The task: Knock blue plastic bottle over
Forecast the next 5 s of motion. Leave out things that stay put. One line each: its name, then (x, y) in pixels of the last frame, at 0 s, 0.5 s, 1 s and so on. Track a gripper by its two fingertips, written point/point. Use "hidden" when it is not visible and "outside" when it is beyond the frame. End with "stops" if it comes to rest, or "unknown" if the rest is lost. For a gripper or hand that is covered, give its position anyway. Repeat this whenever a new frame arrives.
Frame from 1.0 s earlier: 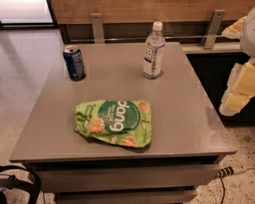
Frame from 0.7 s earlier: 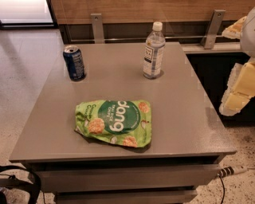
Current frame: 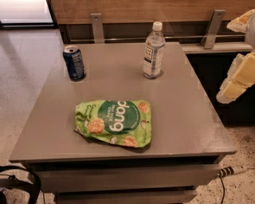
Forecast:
robot gripper with yellow fingers: (220, 100)/(228, 26) (211, 87)/(231, 26) (192, 78)/(216, 29) (174, 72)/(199, 33) (161, 69)/(185, 35) (153, 66)/(176, 35) (153, 66)/(176, 35) (150, 64)/(175, 35) (143, 64)/(171, 36) (144, 56)/(156, 41) (143, 54)/(154, 41)

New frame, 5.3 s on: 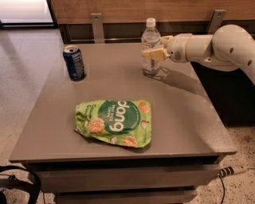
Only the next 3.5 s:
clear plastic bottle with blue and white label: (151, 49) (158, 45) (165, 41) (165, 52) (164, 65) (157, 72) (154, 74) (154, 74)
robot gripper with yellow fingers: (142, 53)/(152, 41) (150, 52)/(157, 38) (157, 51)/(161, 35) (158, 61)/(162, 45) (158, 73)/(161, 57) (153, 81)/(156, 64) (151, 83)/(154, 67) (150, 84)/(154, 66)

